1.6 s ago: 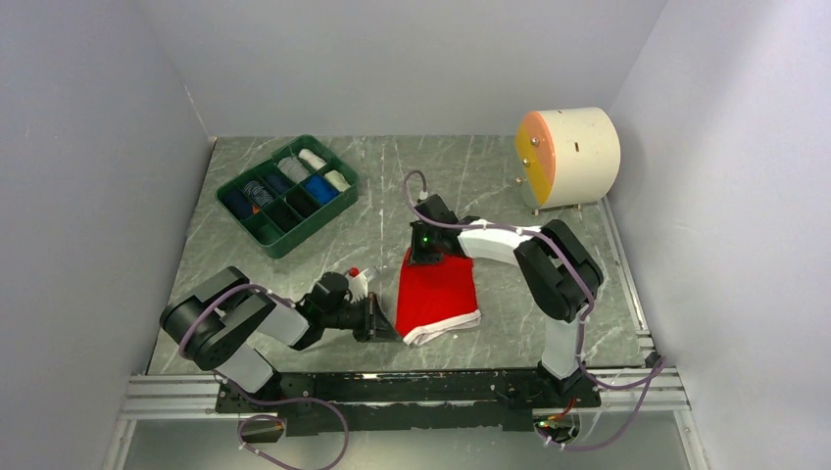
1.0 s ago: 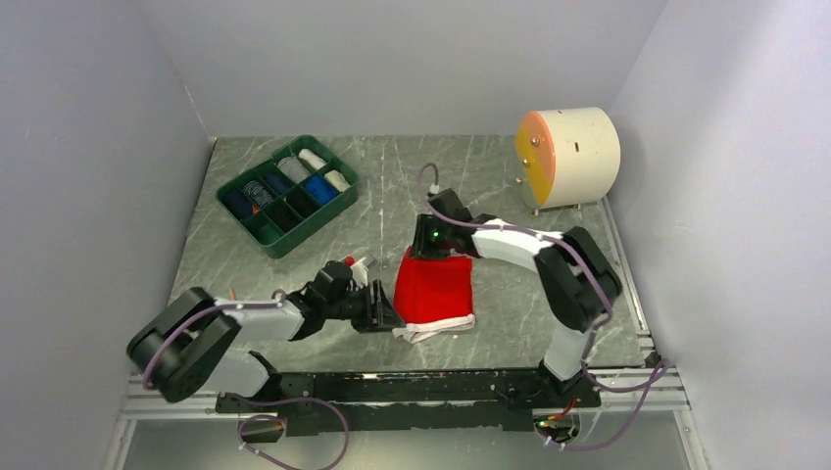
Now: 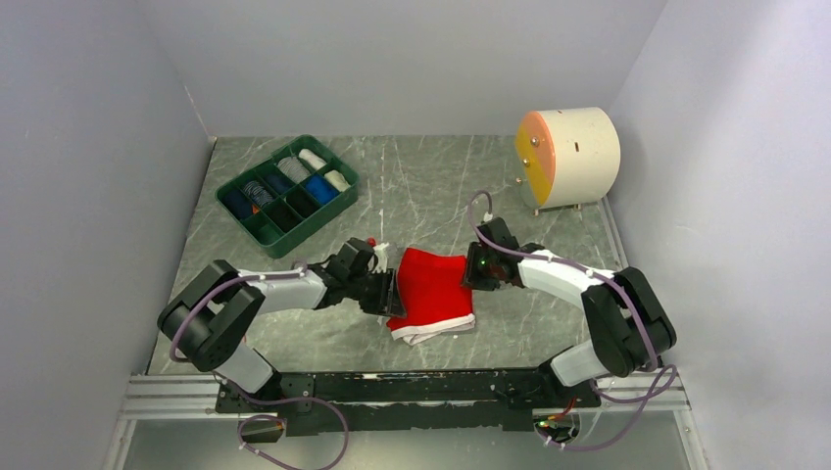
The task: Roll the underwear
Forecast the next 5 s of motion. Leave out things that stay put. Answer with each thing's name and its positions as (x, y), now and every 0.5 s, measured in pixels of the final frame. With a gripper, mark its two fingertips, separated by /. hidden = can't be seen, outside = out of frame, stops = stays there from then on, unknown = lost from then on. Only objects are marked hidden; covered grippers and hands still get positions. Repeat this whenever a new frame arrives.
robot's left gripper: (398, 314)/(406, 315) (400, 298)/(411, 300) (401, 298)/(413, 301) (422, 311)/(434, 318) (423, 315)/(435, 322) (434, 310)/(448, 319) (458, 315)/(478, 331) (470, 313)/(486, 330) (472, 315)/(483, 329) (472, 316)/(481, 328) (474, 320)/(478, 325)
robot's right gripper: (462, 283)/(470, 285) (455, 292)/(461, 294) (464, 303)/(474, 306) (471, 279)/(484, 286) (459, 262)/(469, 267) (461, 264)/(463, 264) (463, 268)/(465, 268) stops

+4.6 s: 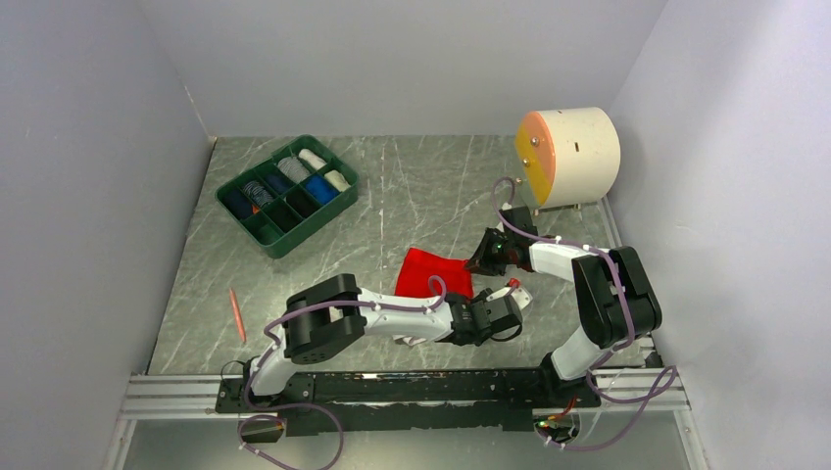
red underwear with white waistband: (432, 295) (432, 295) (434, 297) (431, 297) (426, 297) (421, 297) (418, 297) stops
robot's left gripper: (472, 317)/(480, 327) (475, 322)/(476, 323) (474, 326)/(474, 326) (470, 324)/(470, 324) (459, 321)/(459, 321) (445, 309)/(445, 309) (421, 305)/(421, 305) (407, 307)/(407, 307) (401, 309)/(405, 309) (394, 303)/(407, 305) (388, 305)/(402, 309)
robot's right gripper: (466, 268)/(468, 269) (466, 268)/(468, 269) (469, 268)/(470, 269) (469, 268)/(471, 268) (466, 261)/(467, 262) (447, 252)/(448, 253) (423, 254)/(425, 254) (415, 254)/(422, 257) (410, 245)/(427, 250) (420, 286)/(422, 287) (406, 298)/(407, 298)

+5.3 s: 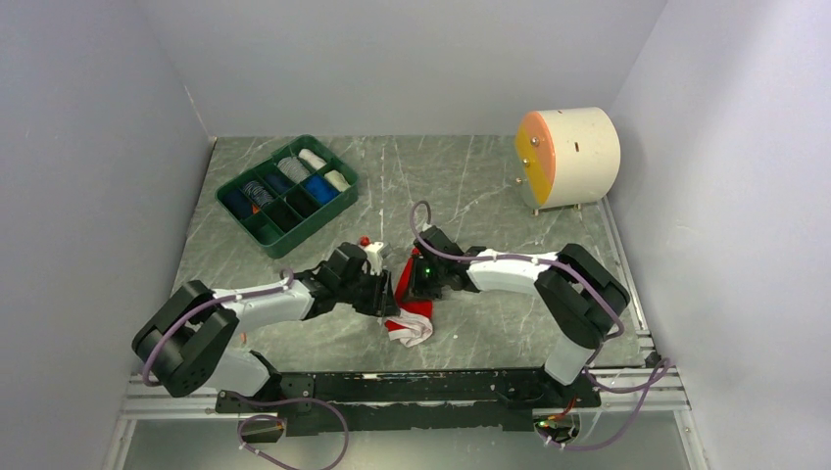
robot's left gripper: (389, 309)/(399, 312) (391, 311)/(393, 312) (387, 310)/(397, 313) (385, 296)/(407, 301) (389, 307)/(396, 308) (388, 307)/(392, 308) (387, 307)/(392, 309) (379, 295)/(398, 300) (405, 298)/(410, 301) (395, 315)/(396, 316) (395, 315)/(397, 316)
robot's right gripper: (403, 299)/(404, 299) (406, 291)/(407, 291) (408, 324)/(409, 324) (408, 324)/(408, 324) (404, 322)/(407, 322) (425, 281)/(426, 281) (416, 257)/(417, 257) (416, 254)/(417, 255) (423, 262)/(425, 262) (428, 259)/(430, 259) (417, 302)/(420, 303)

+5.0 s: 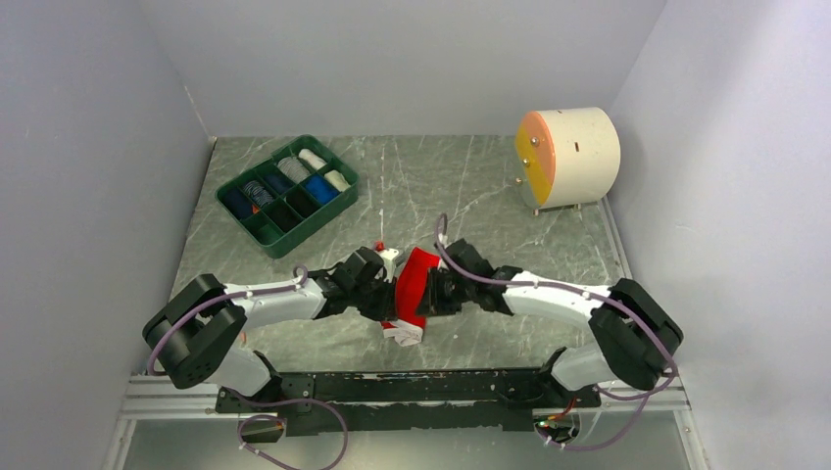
red underwear with white waistband: (410, 297) (410, 297) (408, 296) (397, 296) (392, 296) (396, 294) (399, 299) (400, 311) (400, 317) (398, 311) (396, 306)
robot's left gripper: (395, 316)/(397, 316) (393, 313)/(402, 317) (369, 283)/(395, 287) (317, 282)/(347, 272) (299, 280)/(331, 267) (329, 314)/(353, 303) (351, 328)/(378, 321) (350, 326)/(377, 316) (358, 303)/(386, 293) (380, 276)/(406, 272) (353, 297)/(383, 293)
robot's right gripper: (416, 312)/(420, 312) (412, 328)/(414, 329) (418, 322)/(438, 326) (376, 332)/(395, 334) (346, 320)/(368, 318) (385, 250)/(412, 249) (394, 269)/(419, 267) (409, 305)/(431, 305) (414, 327)/(430, 330) (413, 332)/(429, 340) (402, 337)/(418, 347)

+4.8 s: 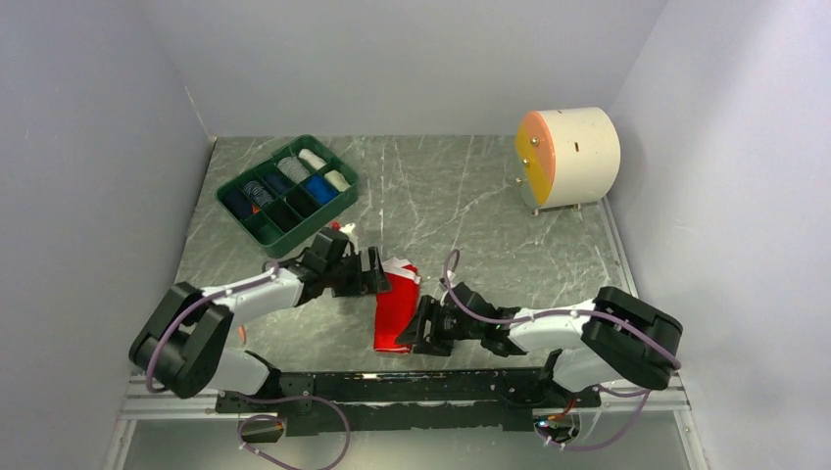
robot's left gripper: (363, 290)/(391, 287) (351, 307)/(379, 304) (358, 319)/(382, 315) (363, 335)/(380, 331) (374, 342)/(383, 339) (370, 338)/(374, 337) (368, 336)/(374, 335) stops
robot's right gripper: (396, 340)/(414, 348) (401, 337)/(411, 344) (401, 342)/(404, 343) (400, 342)/(401, 343) (397, 342)/(398, 343) (399, 327)/(411, 328) (400, 317)/(407, 293) (401, 352)/(397, 329) (397, 353)/(392, 335) (388, 354)/(383, 340) (387, 347)/(384, 339)

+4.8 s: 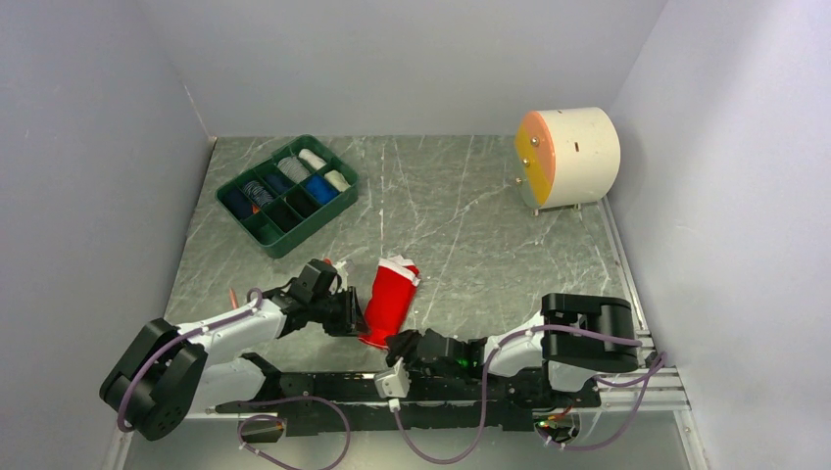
robot's left gripper: (363, 332)/(370, 331) (362, 333)/(370, 331) (353, 330)/(376, 323) (359, 332)/(374, 322) (365, 334)/(368, 332) (369, 333)/(369, 333) (369, 333)/(369, 333) (368, 333)/(369, 332) (366, 335)/(370, 332) (351, 329)/(372, 316) (345, 319)/(368, 309)
robot's right gripper: (388, 350)/(384, 340) (384, 342)/(384, 342) (384, 331)/(384, 331) (386, 333)/(386, 333) (387, 337)/(387, 334) (386, 356)/(381, 336) (390, 347)/(385, 330) (386, 340)/(384, 333) (386, 336)/(386, 336) stops

